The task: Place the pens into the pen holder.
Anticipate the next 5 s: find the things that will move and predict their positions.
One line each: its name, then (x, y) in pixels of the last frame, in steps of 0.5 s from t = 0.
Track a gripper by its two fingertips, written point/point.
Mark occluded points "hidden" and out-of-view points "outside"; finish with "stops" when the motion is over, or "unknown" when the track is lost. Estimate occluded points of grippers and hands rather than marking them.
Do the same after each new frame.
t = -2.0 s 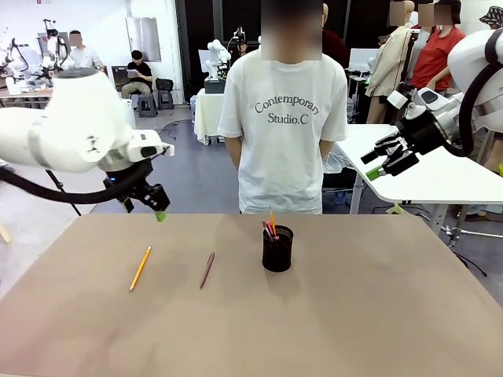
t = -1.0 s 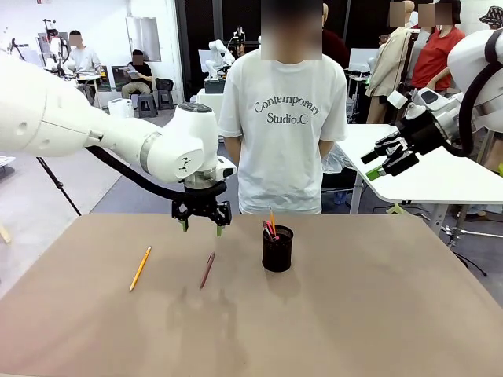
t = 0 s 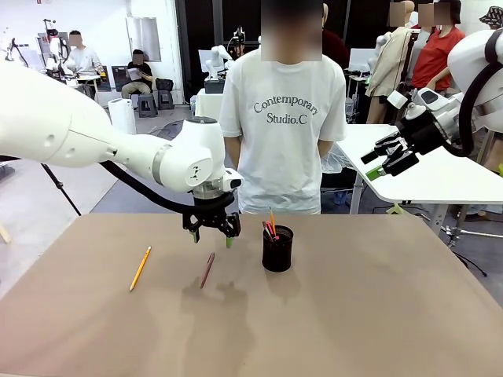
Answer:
dark red pen: (207, 270) (207, 270) (207, 270) (207, 270) (207, 270) (207, 270) (209, 270) (222, 248) (228, 239) (235, 231) (246, 211)
robot's left gripper: (228, 245)/(198, 239) (231, 258)/(201, 253) (226, 264)/(197, 259) (227, 265)/(198, 261) (222, 264)/(205, 262) (213, 263)/(213, 263) (216, 261)/(216, 261) (228, 237)/(227, 237) (236, 227)/(236, 227) (238, 229)/(238, 229) (252, 197)/(252, 197)

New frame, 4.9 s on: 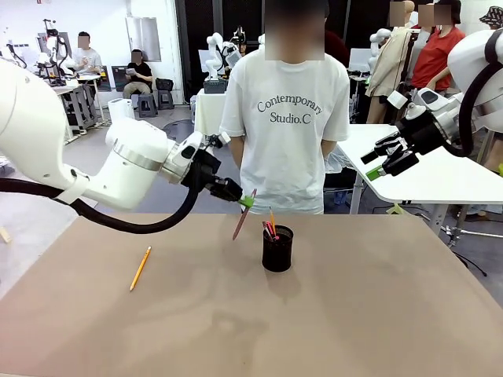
dark red pen: (244, 214) (252, 202) (264, 197) (278, 201) (289, 202) (291, 209) (290, 222) (287, 241) stops
robot's left gripper: (250, 204)/(250, 204) (258, 189)/(258, 189) (272, 185)/(272, 185) (280, 188)/(280, 188) (293, 190)/(293, 190) (296, 196)/(296, 196) (294, 207)/(294, 206) (292, 210)/(293, 203) (287, 213)/(290, 198) (286, 214)/(290, 198) (278, 204)/(280, 189)

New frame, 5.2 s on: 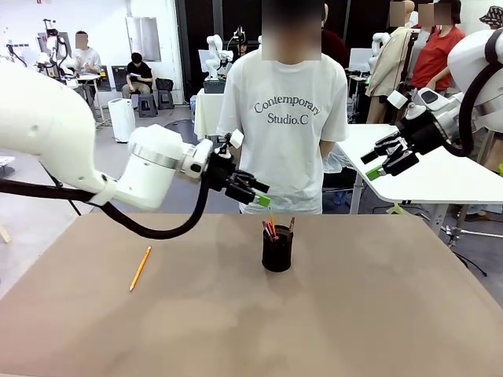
robot's left gripper: (270, 202)/(269, 188) (232, 215)/(223, 204) (209, 227)/(192, 219) (211, 227)/(195, 219) (183, 236)/(160, 228) (159, 245)/(129, 237) (163, 241)/(132, 236) (161, 247)/(130, 242) (158, 253)/(128, 248) (157, 254)/(127, 251) (157, 256)/(131, 253)

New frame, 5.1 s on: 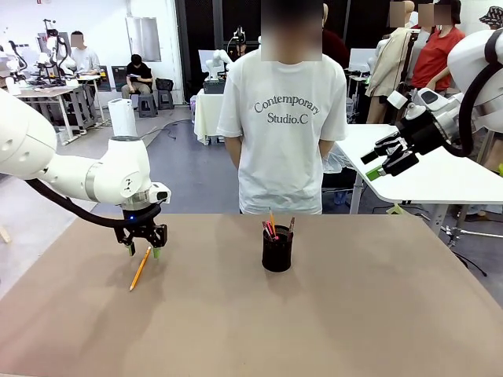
yellow pencil: (141, 269) (140, 269) (141, 265) (151, 252) (170, 229) (176, 221) (179, 218) (184, 213) (190, 208) (218, 199) (243, 190)
robot's left gripper: (156, 256)/(133, 254) (148, 257)/(142, 257) (146, 257)/(146, 257) (158, 241)/(158, 241) (179, 214)/(179, 214) (187, 194)/(187, 194) (187, 199)/(187, 199) (191, 199)/(191, 199) (197, 190)/(197, 190) (214, 183)/(214, 183) (249, 172)/(249, 172)

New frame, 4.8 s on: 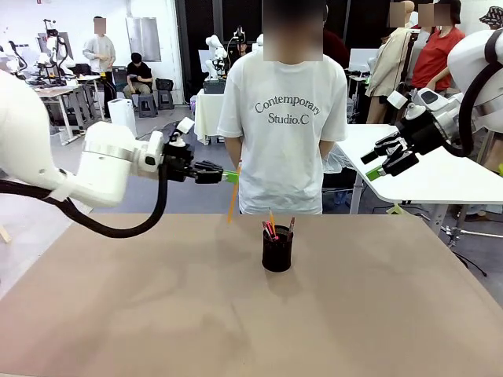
yellow pencil: (234, 193) (257, 185) (269, 183) (275, 186) (280, 196) (284, 210) (284, 219) (282, 244) stops
robot's left gripper: (236, 179)/(236, 179) (262, 165)/(262, 165) (267, 167)/(267, 167) (272, 169)/(272, 169) (285, 178)/(285, 178) (285, 193)/(285, 193) (286, 201)/(286, 201) (284, 206)/(286, 198) (279, 210)/(284, 192) stops

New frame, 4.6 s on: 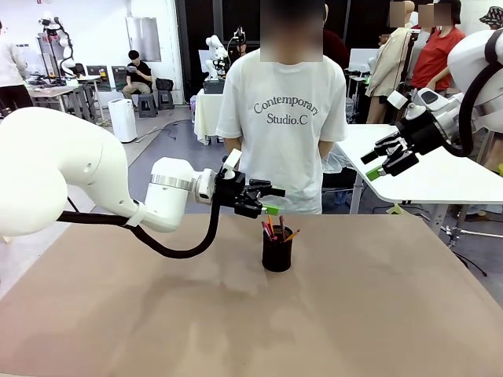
robot's left gripper: (278, 211)/(284, 192) (273, 210)/(279, 192) (251, 203)/(257, 188) (228, 193)/(229, 181) (205, 182)/(202, 171) (197, 182)/(193, 170) (193, 180)/(189, 168) (194, 180)/(190, 169) (187, 188)/(185, 173) (179, 188)/(177, 172) (181, 190)/(179, 174)

